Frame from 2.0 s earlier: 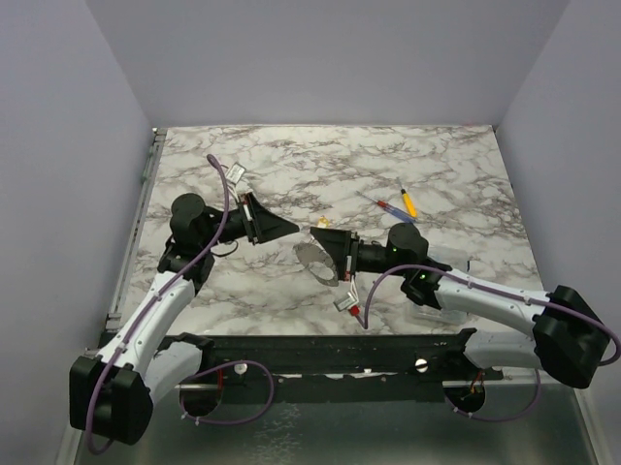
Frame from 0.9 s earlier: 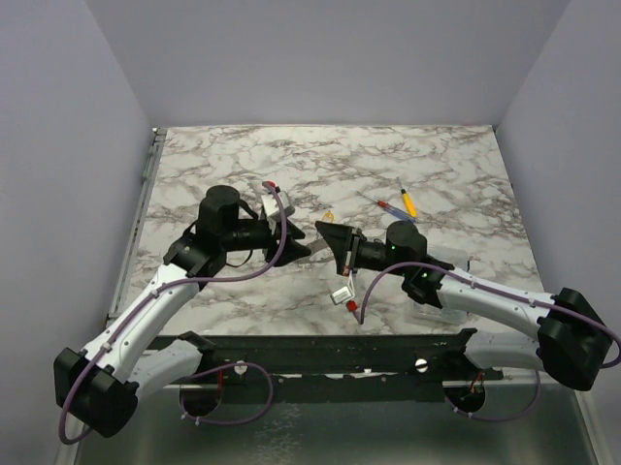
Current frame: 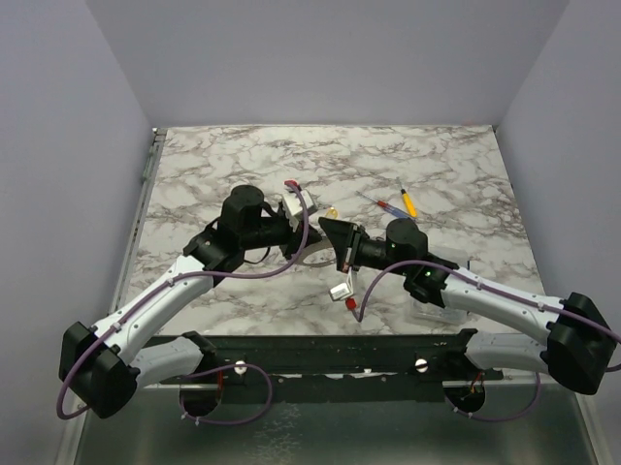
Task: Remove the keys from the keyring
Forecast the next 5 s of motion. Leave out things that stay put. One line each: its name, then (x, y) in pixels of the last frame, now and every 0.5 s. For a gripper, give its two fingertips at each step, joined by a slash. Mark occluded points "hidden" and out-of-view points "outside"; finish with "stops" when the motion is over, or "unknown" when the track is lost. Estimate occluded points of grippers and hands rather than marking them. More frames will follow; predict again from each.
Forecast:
large flat metal keyring: (316, 254) (314, 243) (318, 253) (322, 264) (321, 274) (320, 263) (329, 260) (327, 262) (327, 271) stops
robot's left gripper: (320, 234)/(321, 236) (313, 226)/(313, 226) (317, 232)/(317, 232) (317, 238)/(317, 238) (316, 254)/(316, 254) (321, 247)/(321, 247) (323, 244)/(323, 244) (317, 249)/(318, 252) (303, 253)/(305, 267) (311, 256)/(313, 267) (298, 232)/(303, 244)
robot's right gripper: (319, 221)/(318, 221) (322, 212)/(322, 210) (327, 225)/(326, 224) (324, 238)/(324, 236) (326, 252)/(326, 250) (332, 247)/(331, 246) (333, 247)/(333, 245) (328, 253)/(328, 251) (326, 265)/(326, 263) stops

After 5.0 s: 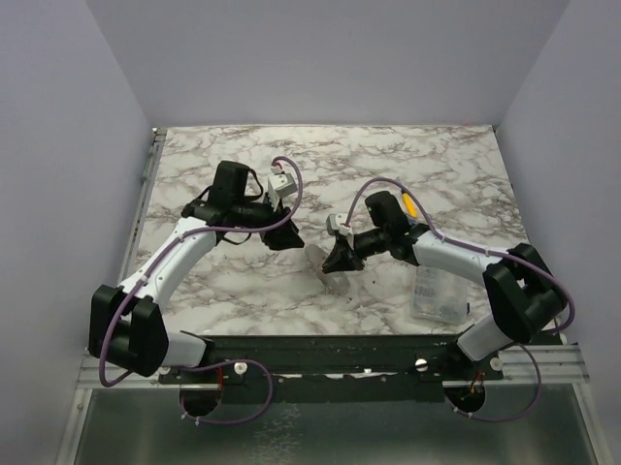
large flat metal keyring: (327, 269) (328, 269) (328, 269) (329, 269) (330, 269) (332, 269) (333, 270) (330, 267) (326, 261) (316, 256) (298, 238)
robot's left gripper: (299, 231)/(304, 243) (298, 248)/(297, 257) (302, 256)/(300, 263) (304, 225)/(312, 244) (314, 249)/(317, 263) (316, 260)/(316, 271) (321, 268)/(320, 276) (318, 266)/(318, 266) (318, 251)/(318, 251) (313, 240)/(313, 240) (289, 216)/(289, 216)
robot's right gripper: (324, 268)/(323, 267) (323, 270)/(323, 269) (323, 271)/(323, 269) (323, 270)/(323, 269) (323, 269)/(323, 268) (324, 269)/(323, 267) (324, 270)/(324, 268) (327, 268)/(327, 267) (328, 274)/(328, 272) (332, 270)/(332, 269) (342, 253)/(342, 252)

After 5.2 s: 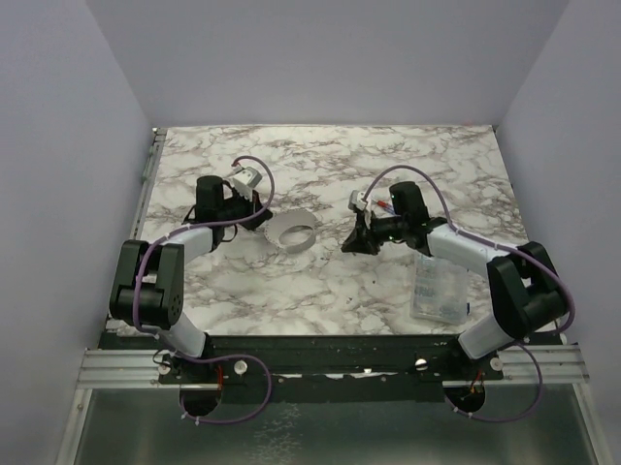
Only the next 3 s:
large flat metal keyring: (291, 231) (272, 221) stops
robot's left gripper: (271, 213)/(271, 213) (244, 213)/(253, 217) (226, 195)/(253, 204) (219, 194)/(248, 200) (219, 195)/(248, 199) (213, 179)/(243, 184) (204, 181)/(236, 185)
robot's right gripper: (343, 247)/(343, 245) (344, 239)/(344, 238) (331, 229)/(332, 228) (323, 226)/(324, 225) (319, 222)/(332, 217) (350, 191)/(374, 181) (409, 201)/(436, 196)

